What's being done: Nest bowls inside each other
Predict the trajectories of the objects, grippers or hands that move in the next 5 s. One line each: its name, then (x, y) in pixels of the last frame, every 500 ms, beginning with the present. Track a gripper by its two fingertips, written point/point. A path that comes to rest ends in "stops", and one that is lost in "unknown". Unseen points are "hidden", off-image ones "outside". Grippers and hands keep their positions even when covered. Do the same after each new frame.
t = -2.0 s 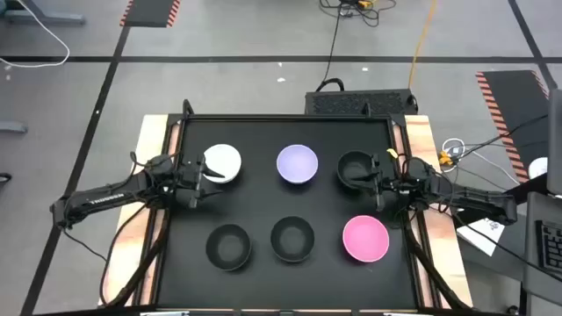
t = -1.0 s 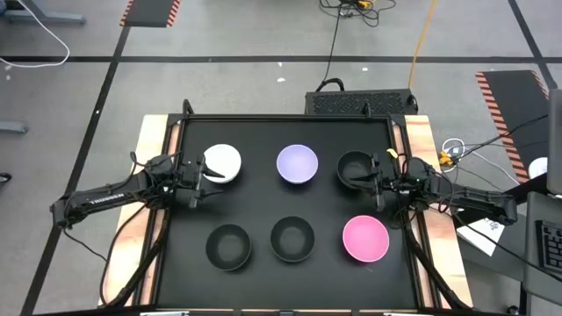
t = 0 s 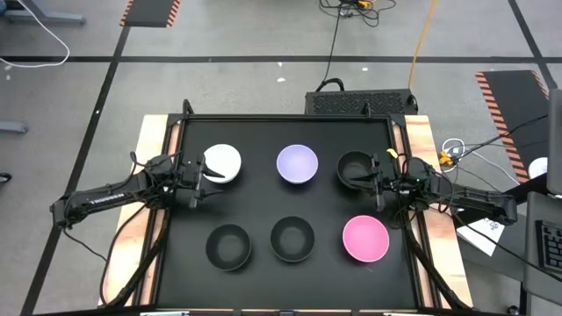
left gripper: (225, 176)/(223, 191) (225, 176)/(223, 191) (225, 176)/(223, 191) (225, 176)/(223, 191) (224, 176)/(223, 190) (224, 173)/(221, 188) (222, 170)/(219, 185) (219, 165)/(216, 180) (219, 163)/(217, 177) (220, 168)/(217, 182) (221, 170)/(217, 185)
right gripper: (349, 179)/(350, 183) (349, 179)/(350, 183) (350, 178)/(351, 182) (351, 176)/(352, 181) (352, 175)/(353, 180) (354, 173)/(355, 179) (352, 172)/(353, 179) (346, 173)/(346, 178) (346, 166)/(346, 171) (354, 150)/(354, 155) (362, 143)/(361, 147)

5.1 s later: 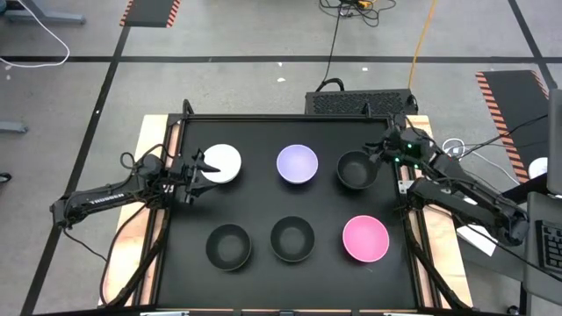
right gripper: (364, 144)/(363, 148) (367, 146)/(369, 154) (362, 154)/(368, 167) (364, 155)/(370, 167) (367, 156)/(372, 167) (367, 157)/(373, 167) (366, 159)/(372, 169) stops

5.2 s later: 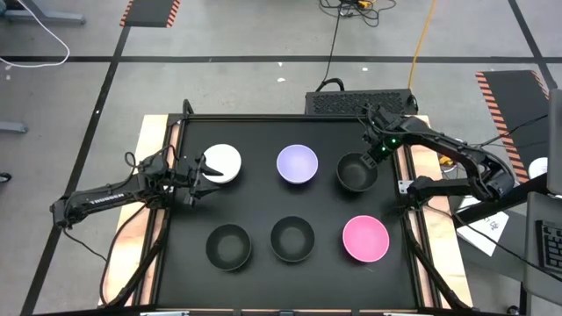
black bowl: (357, 172) (338, 171) (344, 175) (348, 177) (343, 181) (337, 184) (326, 181) (313, 168) (308, 160) (305, 155) (303, 155)
right gripper: (364, 160)/(368, 166) (350, 153)/(354, 157) (356, 154)/(357, 157) (358, 158)/(359, 161) (353, 161)/(354, 164) (346, 164)/(346, 167) (334, 160)/(335, 163) (322, 146)/(323, 149) (316, 138)/(317, 141) stops

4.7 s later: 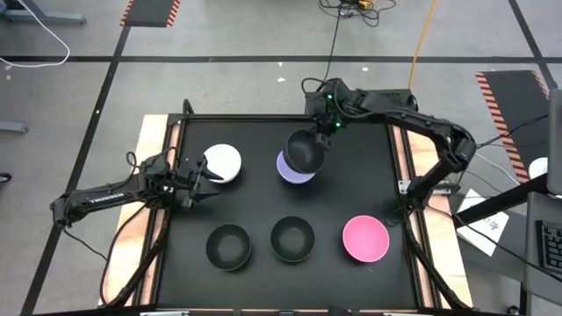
black bowl: (304, 153) (302, 156) (300, 154) (301, 159) (300, 163) (300, 166) (300, 168) stops
right gripper: (314, 135)/(317, 141) (313, 140)/(314, 146) (307, 140)/(306, 147) (309, 144)/(308, 150) (306, 148)/(305, 154) (305, 150)/(304, 157) (305, 152)/(304, 159) (305, 154)/(304, 161) (304, 154)/(303, 162) (303, 153)/(301, 162) (303, 147)/(307, 158)

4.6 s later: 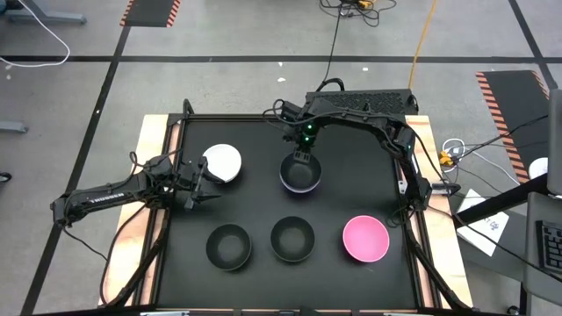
left gripper: (225, 182)/(221, 195) (225, 182)/(221, 195) (225, 182)/(221, 195) (225, 181)/(221, 195) (225, 181)/(221, 194) (225, 181)/(221, 194) (225, 181)/(221, 194) (224, 178)/(221, 191) (221, 166)/(220, 179) (218, 153)/(220, 167) (219, 146)/(223, 158)
right gripper: (303, 153)/(301, 162) (303, 146)/(309, 156) (303, 139)/(316, 150) (313, 139)/(326, 151) (336, 148)/(338, 158) (352, 165)/(353, 167) (368, 166)/(368, 169) (373, 170)/(373, 172) stops

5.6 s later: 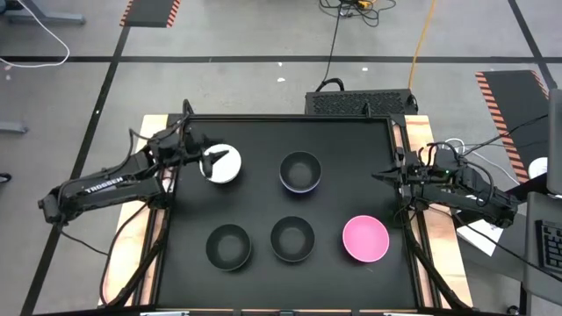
white bowl: (220, 163) (220, 163) (220, 163) (220, 163) (220, 163) (220, 163) (220, 163) (220, 164) (224, 166) (231, 167) (238, 168)
left gripper: (223, 140)/(229, 151) (219, 142)/(221, 152) (220, 147)/(216, 159) (217, 150)/(212, 160) (218, 152)/(211, 162) (218, 152)/(211, 163) (220, 153)/(215, 164) (221, 155)/(217, 163) (219, 157)/(218, 163) (221, 160)/(220, 165) (223, 162)/(222, 167)

